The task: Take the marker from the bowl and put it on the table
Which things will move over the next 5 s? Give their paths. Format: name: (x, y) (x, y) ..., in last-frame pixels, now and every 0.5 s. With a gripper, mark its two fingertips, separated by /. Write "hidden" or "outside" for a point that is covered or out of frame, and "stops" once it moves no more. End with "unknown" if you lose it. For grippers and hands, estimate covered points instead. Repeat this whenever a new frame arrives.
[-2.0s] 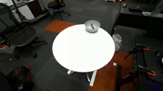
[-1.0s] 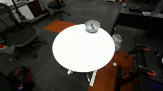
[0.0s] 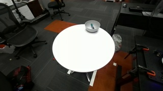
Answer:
gripper: outside (111, 4)/(103, 5) (105, 9)/(96, 10) (101, 13)/(92, 15) (99, 18)/(91, 20) (98, 21)/(91, 22) (98, 23)/(90, 25) (97, 24)/(90, 26) (96, 26)/(90, 27) (94, 27)/(92, 28) (93, 27)/(91, 27)

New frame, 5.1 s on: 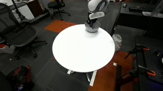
green and black marker: (91, 26) (90, 22) (92, 21) (94, 29) (93, 37) (94, 39) (98, 37) (100, 35) (101, 36) (103, 36) (101, 36)
gripper: (92, 26)/(90, 26) (90, 20)/(88, 21) (91, 20)/(90, 20) (93, 28)/(92, 29) (92, 36)/(91, 37) (92, 39)/(91, 40) (97, 35)/(96, 36) (100, 34)/(99, 35) (101, 34)/(99, 35) (102, 31)/(95, 34) (102, 26)/(94, 30)

